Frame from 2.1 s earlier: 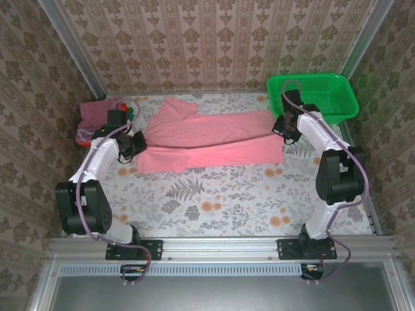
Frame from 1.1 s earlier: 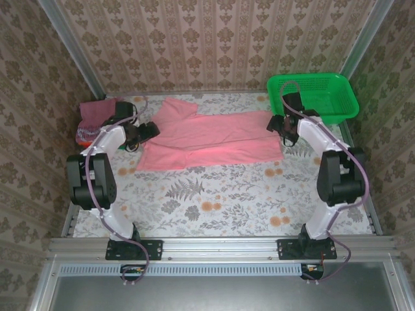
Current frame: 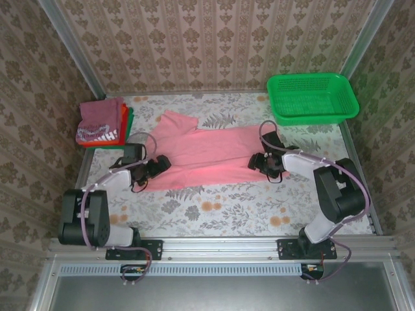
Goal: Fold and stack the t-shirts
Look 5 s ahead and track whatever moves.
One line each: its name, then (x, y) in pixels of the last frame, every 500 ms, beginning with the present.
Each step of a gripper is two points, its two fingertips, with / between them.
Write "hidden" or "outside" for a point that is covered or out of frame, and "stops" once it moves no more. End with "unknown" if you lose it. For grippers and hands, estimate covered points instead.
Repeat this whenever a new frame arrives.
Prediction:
pink t-shirt: (207, 155) (207, 158) (207, 158) (207, 158) (207, 158) (207, 157) (207, 157) (207, 157) (209, 159) (211, 165) (211, 167)
robot's left gripper: (150, 176)/(167, 165) (145, 168)/(163, 157) (145, 168)/(161, 156) (144, 168)/(161, 156) (144, 167)/(160, 154) (144, 166)/(160, 154) (143, 165)/(160, 153) (154, 166)/(170, 155) (144, 186)/(159, 172) (137, 192)/(153, 178) (132, 141)/(153, 136)
robot's right gripper: (253, 167)/(265, 172) (217, 161)/(229, 163) (185, 178)/(192, 177) (189, 178)/(190, 178) (191, 174)/(191, 174) (186, 170)/(186, 170) (191, 167)/(191, 167) (192, 168)/(205, 168) (226, 169)/(239, 173) (229, 179)/(244, 183) (230, 155)/(251, 158)

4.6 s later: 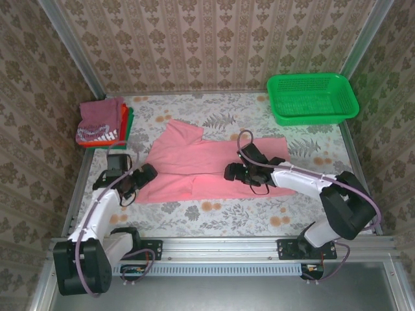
robot's left gripper: (135, 187)/(152, 174) (135, 133)/(156, 131) (157, 121)/(165, 126) (163, 132)/(168, 135) (164, 134)/(164, 135) (161, 133)/(166, 136) (161, 135)/(165, 137) (162, 136)/(162, 136) (163, 136)/(163, 136) (158, 128)/(161, 130) (158, 135)/(164, 138)
robot's right gripper: (229, 174)/(246, 178) (231, 154)/(252, 156) (236, 155)/(257, 157) (236, 156)/(257, 159) (238, 156)/(259, 159) (243, 150)/(263, 154) (242, 150)/(263, 155) (249, 146)/(268, 152) (233, 161)/(251, 163) (231, 170)/(248, 172) (231, 170)/(248, 173)

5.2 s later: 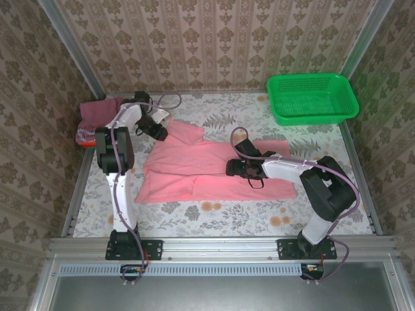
pink t-shirt: (213, 168) (213, 168) (214, 170) (214, 171) (215, 171) (215, 171) (215, 171) (215, 171) (217, 170) (217, 174) (217, 182)
robot's left gripper: (159, 135)/(165, 139) (162, 138)/(163, 138) (164, 143)/(164, 143) (165, 140)/(165, 140) (166, 133)/(166, 133) (166, 133)/(166, 133) (166, 134)/(166, 134) (166, 136)/(166, 136) (161, 133)/(161, 133) (158, 139)/(158, 139) (154, 150)/(154, 150)
robot's right gripper: (231, 170)/(248, 173) (231, 170)/(248, 173) (233, 173)/(250, 176) (243, 156)/(260, 161) (289, 146)/(299, 153) (287, 143)/(294, 148) (292, 146)/(292, 146) (294, 144)/(294, 144) (295, 142)/(295, 142) (297, 155)/(297, 155) (299, 168)/(299, 168)

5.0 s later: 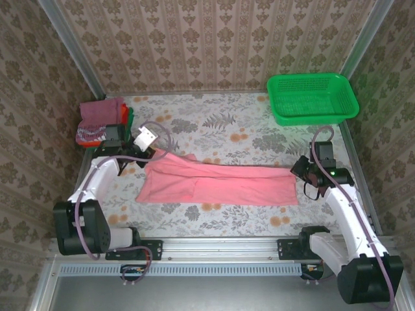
pink t-shirt: (217, 182) (217, 184) (217, 186) (217, 187) (217, 187) (217, 187) (217, 187) (216, 185) (210, 179) (205, 173) (203, 170)
robot's left gripper: (154, 150)/(154, 150) (153, 152)/(153, 152) (151, 165)/(151, 165) (147, 185)/(147, 185) (146, 193)/(146, 193) (136, 177)/(154, 190) (156, 177)/(175, 172) (162, 172)/(172, 166) (177, 129)/(189, 126) (187, 114)/(200, 112) (176, 110)/(194, 107)
robot's right gripper: (299, 168)/(299, 168) (300, 178)/(301, 178) (301, 184)/(301, 184) (300, 189)/(301, 189) (300, 193)/(300, 193) (284, 177)/(303, 187) (237, 176)/(251, 177) (235, 180)/(244, 181) (231, 180)/(239, 180) (204, 185)/(212, 182) (212, 149)/(224, 148)

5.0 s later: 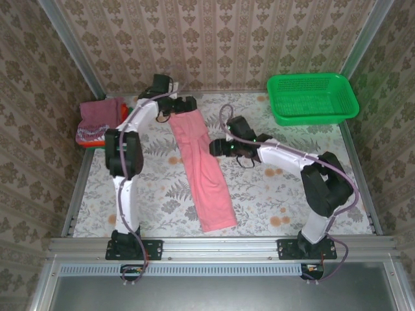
pink t-shirt: (203, 170) (203, 167) (205, 165) (213, 162) (216, 161) stops
robot's left gripper: (176, 111)/(194, 107) (164, 141)/(185, 139) (170, 153)/(190, 151) (188, 151)/(207, 151) (194, 157)/(211, 161) (197, 159)/(213, 166) (196, 157)/(212, 166) (194, 153)/(211, 163) (194, 152)/(211, 162) (193, 154)/(210, 164) (183, 150)/(201, 157)
robot's right gripper: (211, 150)/(224, 149) (198, 125)/(206, 126) (199, 126)/(204, 128) (220, 122)/(229, 125) (231, 120)/(238, 124) (234, 125)/(235, 126) (232, 125)/(235, 128) (232, 127)/(232, 127) (230, 122)/(230, 122) (226, 131)/(229, 133) (226, 129)/(240, 133)

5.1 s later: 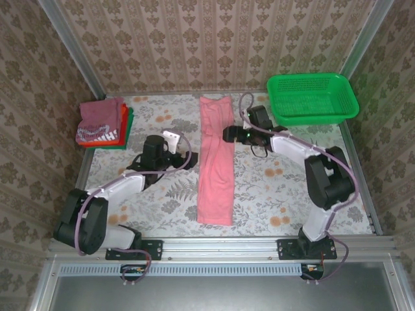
pink t-shirt: (217, 161) (217, 161) (217, 149) (217, 146) (217, 146) (217, 146) (218, 146) (220, 146) (220, 139) (220, 134) (219, 133)
robot's left gripper: (177, 147)/(196, 154) (162, 136)/(181, 147) (161, 141)/(180, 152) (167, 146)/(183, 162) (166, 156)/(179, 176) (165, 158)/(178, 178) (165, 158)/(177, 178) (170, 159)/(180, 181) stops
robot's right gripper: (225, 135)/(241, 137) (212, 183)/(224, 167) (210, 163)/(222, 149) (218, 176)/(227, 156) (216, 204)/(216, 191) (217, 203)/(216, 191) (218, 199)/(218, 198) (223, 193)/(223, 193) (222, 155)/(222, 155) (221, 137)/(221, 137) (217, 136)/(217, 135)

